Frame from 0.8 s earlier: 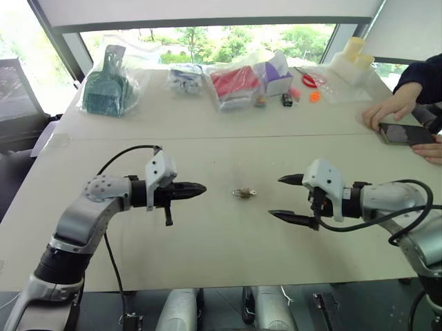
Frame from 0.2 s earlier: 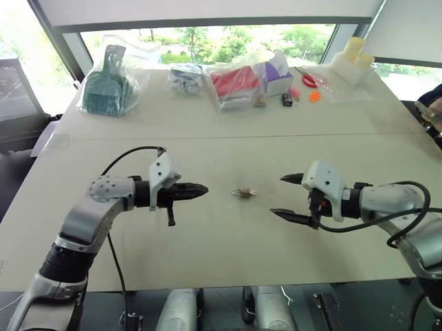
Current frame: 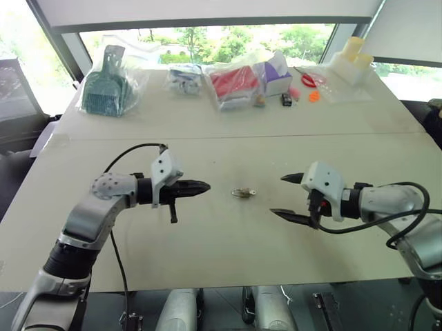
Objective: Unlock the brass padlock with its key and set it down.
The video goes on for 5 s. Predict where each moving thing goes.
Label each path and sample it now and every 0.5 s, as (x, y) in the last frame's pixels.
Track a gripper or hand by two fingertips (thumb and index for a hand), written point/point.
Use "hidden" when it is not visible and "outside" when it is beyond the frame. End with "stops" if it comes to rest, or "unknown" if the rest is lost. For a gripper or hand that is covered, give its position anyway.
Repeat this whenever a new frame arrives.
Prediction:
brass padlock: (242, 193) (242, 193) (242, 193) (240, 189) (237, 184) (235, 179) (235, 179) (234, 178) (231, 182) stops
small silver key: (252, 192) (252, 192) (252, 192) (250, 188) (248, 184) (246, 179) (247, 179) (246, 178) (242, 182) stops
left gripper: (210, 185)/(211, 188) (224, 183)/(229, 196) (239, 182)/(243, 207) (241, 179)/(244, 202) (239, 176)/(241, 193) (238, 174)/(239, 184) (238, 173)/(240, 184) (239, 172)/(239, 183) (234, 177)/(235, 188) (234, 177)/(235, 188) (232, 172)/(235, 189)
right gripper: (280, 179)/(269, 210) (278, 175)/(266, 206) (282, 177)/(268, 208) (275, 173)/(264, 205) (266, 168)/(258, 200) (258, 162)/(251, 194) (244, 173)/(245, 179) (242, 176)/(243, 179) (243, 168)/(244, 183) (233, 160)/(235, 188) (232, 169)/(235, 184)
hand on the right: outside outside (439, 112)/(429, 117) (439, 113)/(432, 118) (440, 114)/(435, 120) (441, 116)/(439, 121) outside (441, 119)/(440, 124) (441, 117)/(439, 123) (441, 114)/(434, 121) (438, 115)/(431, 121)

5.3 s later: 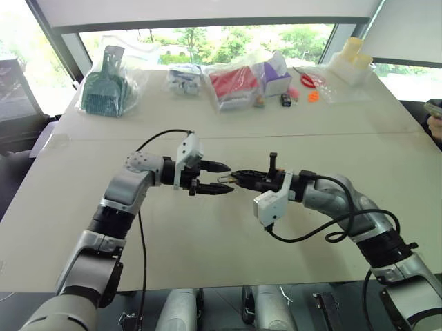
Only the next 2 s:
left gripper: (231, 170)/(234, 189) (224, 168)/(227, 186) (226, 180)/(227, 183) (218, 182)/(219, 184) (209, 185)/(210, 189)

